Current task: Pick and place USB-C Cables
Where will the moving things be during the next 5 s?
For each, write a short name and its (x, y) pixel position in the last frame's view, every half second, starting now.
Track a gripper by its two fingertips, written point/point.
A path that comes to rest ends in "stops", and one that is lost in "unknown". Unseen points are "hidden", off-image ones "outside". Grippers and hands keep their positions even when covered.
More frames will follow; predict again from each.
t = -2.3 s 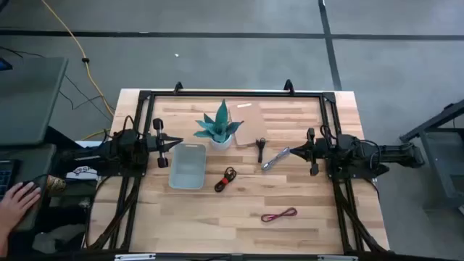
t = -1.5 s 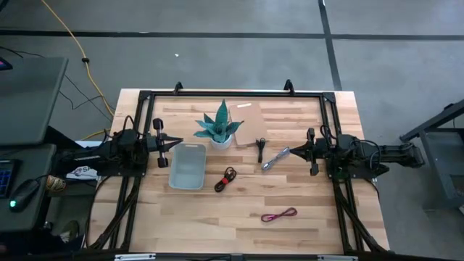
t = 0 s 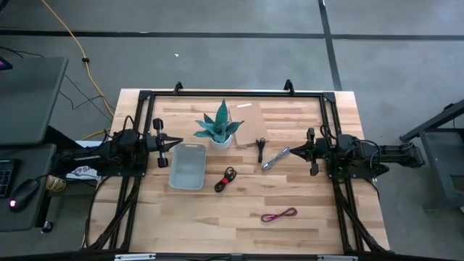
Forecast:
robot's right gripper: (290, 151)/(290, 151) (290, 151)/(290, 151) (290, 151)/(290, 151) (290, 151)/(290, 151) (290, 151)/(290, 151) (290, 151)/(290, 151) (290, 151)/(290, 151) (290, 151)/(290, 151) (302, 134)/(302, 134) (280, 140)/(282, 132) (275, 158)/(275, 148)

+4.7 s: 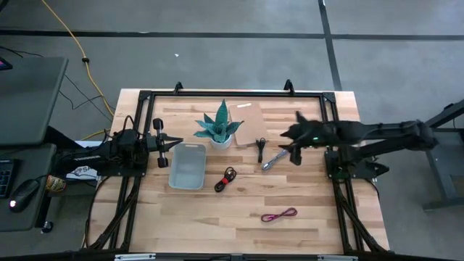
gray bundled cable: (276, 159) (276, 159) (276, 159) (276, 159) hidden (260, 163) (247, 160) (235, 160) (221, 159) (216, 159) (214, 159)
robot's left gripper: (183, 140)/(183, 140) (183, 140)/(183, 140) (183, 140)/(183, 140) (183, 140)/(183, 140) (183, 140)/(183, 140) (183, 140)/(183, 140) (183, 140)/(183, 140) (178, 147)/(178, 147) (195, 150)/(193, 159) (216, 156)/(215, 168) (218, 151)/(219, 163)
robot's right gripper: (277, 146)/(279, 137) (276, 161)/(276, 151) (277, 164)/(276, 155) (280, 161)/(280, 160) (281, 162)/(281, 162) (257, 164)/(257, 164) (244, 159)/(244, 159) (232, 161)/(232, 161) (218, 160)/(218, 160) (213, 163)/(213, 163) (213, 163)/(213, 163)

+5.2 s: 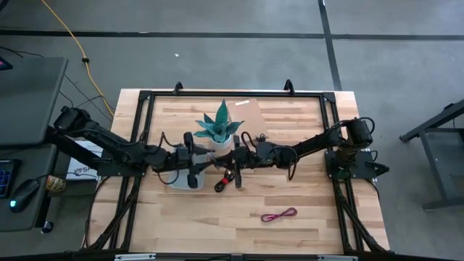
gray bundled cable: (214, 159) (210, 157) (189, 152) hidden (183, 168) stops
robot's left gripper: (215, 152)/(217, 160) (211, 155)/(211, 155) (191, 149)/(191, 149) (191, 159)/(191, 159) (190, 165)/(190, 165) (190, 161)/(191, 163) (190, 162)/(192, 167) (197, 154)/(198, 159) (188, 155)/(188, 161) (188, 149)/(188, 155) (188, 149)/(188, 155)
robot's right gripper: (213, 163)/(213, 163) (213, 165)/(213, 159) (220, 165)/(220, 154) (227, 161)/(229, 150) (228, 161)/(230, 150) (228, 161)/(230, 150) (228, 161)/(230, 151) (232, 162)/(234, 152) (251, 149)/(255, 140) (256, 152)/(258, 142) (256, 150)/(258, 141)

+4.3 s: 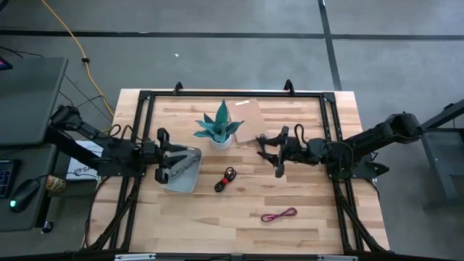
robot's right gripper: (257, 151)/(258, 142) (256, 151)/(258, 142) (261, 142)/(266, 137) (260, 145)/(266, 141) (260, 150)/(266, 146) (263, 150)/(269, 147) stops

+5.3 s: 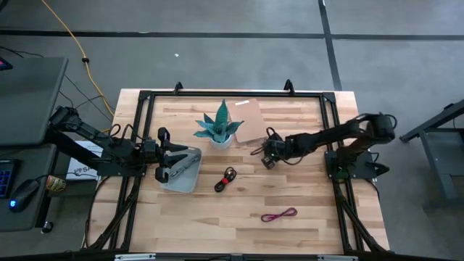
thin black bundled cable: (265, 147) (251, 157) (239, 164) (228, 172) (219, 179) (219, 177) (219, 177) (221, 175) (208, 164) (199, 154) (196, 151)
robot's left gripper: (188, 149)/(188, 155) (187, 165)/(185, 171) (206, 168)/(204, 177) (220, 164)/(220, 178) (222, 169)/(221, 183) (222, 172)/(220, 186) (221, 177)/(221, 178) (222, 175)/(222, 176) (209, 162)/(209, 163) (196, 152)/(196, 152) (191, 146)/(191, 147)
robot's right gripper: (271, 153)/(271, 153) (251, 159)/(251, 158) (241, 165)/(241, 164) (229, 176)/(229, 175) (220, 180)/(220, 179) (220, 177)/(220, 177) (220, 179)/(220, 178) (220, 181)/(220, 173) (237, 175)/(241, 161) (262, 158)/(271, 146) (279, 159)/(288, 149)

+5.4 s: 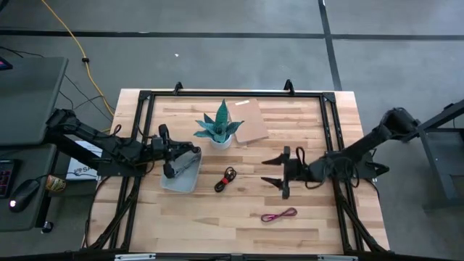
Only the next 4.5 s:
thin black bundled cable: (194, 149) (194, 149) (194, 149) (194, 150) (194, 154) (194, 153) (191, 152) (185, 157) hidden hidden
robot's left gripper: (191, 146)/(191, 146) (191, 146)/(191, 147) (191, 146)/(191, 147) (191, 147)/(191, 148) (192, 152)/(192, 153) (192, 150)/(192, 151) (192, 148)/(192, 148) (186, 160)/(186, 160) (181, 167)/(181, 168) (184, 164)/(186, 168)
robot's right gripper: (261, 177)/(262, 163) (282, 154)/(285, 143) (276, 159)/(277, 146) (277, 153)/(279, 141) (290, 150)/(288, 138) (287, 150)/(286, 138) stops

